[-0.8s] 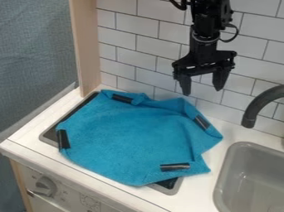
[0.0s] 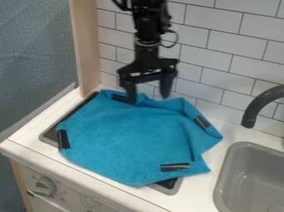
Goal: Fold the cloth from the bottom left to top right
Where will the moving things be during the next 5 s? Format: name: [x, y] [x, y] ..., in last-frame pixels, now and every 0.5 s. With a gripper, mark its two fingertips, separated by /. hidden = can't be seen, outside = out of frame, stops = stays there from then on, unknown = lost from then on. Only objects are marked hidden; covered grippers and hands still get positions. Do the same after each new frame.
blue cloth with black tape: [136, 137] [136, 137] [136, 137] [136, 137] [136, 137] [135, 135] [135, 134] [138, 134] [144, 135] [149, 135] [153, 135]
black robot gripper: [132, 103]/[165, 98] [94, 115]/[127, 111] [56, 128]/[90, 123] [40, 138]/[74, 134] [47, 140]/[76, 137] [56, 141]/[72, 137] [61, 142]/[67, 137] [69, 134]/[76, 130] [84, 121]/[91, 117] [112, 115]/[118, 112] [134, 118]/[140, 115]

